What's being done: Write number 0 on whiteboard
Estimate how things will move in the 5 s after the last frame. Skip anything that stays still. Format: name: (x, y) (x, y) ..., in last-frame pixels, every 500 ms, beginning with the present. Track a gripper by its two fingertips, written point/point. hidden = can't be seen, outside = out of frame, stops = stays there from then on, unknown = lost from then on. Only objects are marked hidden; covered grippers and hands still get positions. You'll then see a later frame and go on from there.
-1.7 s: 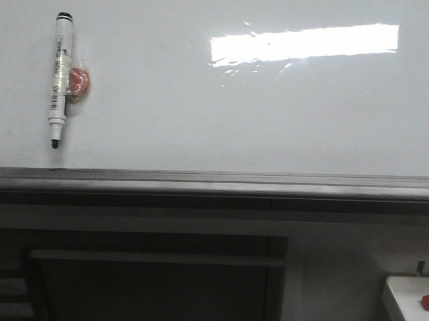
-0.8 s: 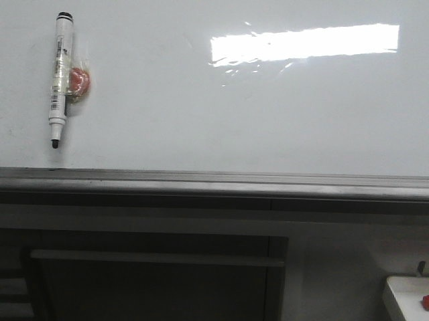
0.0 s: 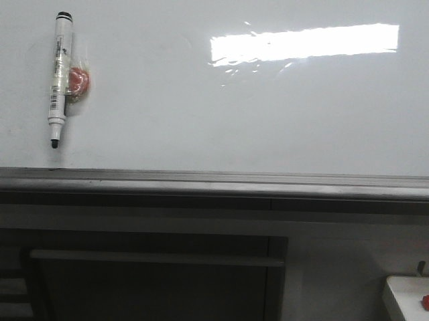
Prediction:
white marker with taped red magnet: (62, 80) (62, 80) (62, 80) (62, 80) (62, 80) (64, 78) (73, 64) (83, 51) (98, 82) (97, 84) (94, 80)
left gripper: outside outside outside (64, 97)/(42, 84) (74, 104)/(44, 86) (86, 114)/(47, 90) (73, 117)/(43, 87) (60, 120)/(38, 84) (64, 156)/(46, 114) (64, 157)/(46, 115) (26, 150)/(19, 71)
right gripper: outside outside outside outside outside outside outside (297, 80)/(315, 47) (158, 69)/(180, 35) (118, 66)/(131, 43) (127, 63)/(128, 44)

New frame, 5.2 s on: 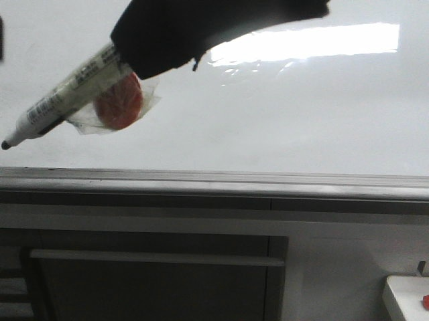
white marker with taped red magnet: (92, 77) (98, 116) (133, 88) (150, 59) (138, 31) (139, 9) (160, 44) (144, 86) (158, 82) (153, 77) (137, 70)
right gripper: (126, 59)/(126, 41) (119, 104)/(121, 88) (153, 72)/(152, 59) (169, 44)/(166, 34) (158, 19)/(154, 15) (160, 0)/(155, 0) (180, 28)/(174, 22) (161, 69)/(156, 58) (185, 57)/(176, 44) (185, 47)/(173, 32) (169, 37)/(156, 22)

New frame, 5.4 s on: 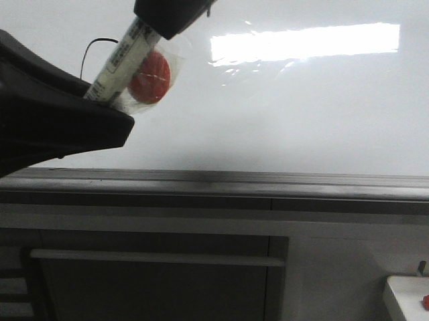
white marker with taped red magnet: (123, 66) (13, 44) (23, 75) (24, 78) (26, 81) stops
left gripper: (129, 132)/(95, 99) (36, 85)/(4, 57) (40, 111)/(33, 60) (46, 105)/(34, 55) (51, 98)/(35, 50) outside outside outside outside outside outside
right gripper: (156, 30)/(142, 14) (192, 3)/(240, 0) (194, 5)/(241, 0) (197, 7)/(243, 3) (200, 10)/(245, 6) outside outside outside outside outside outside

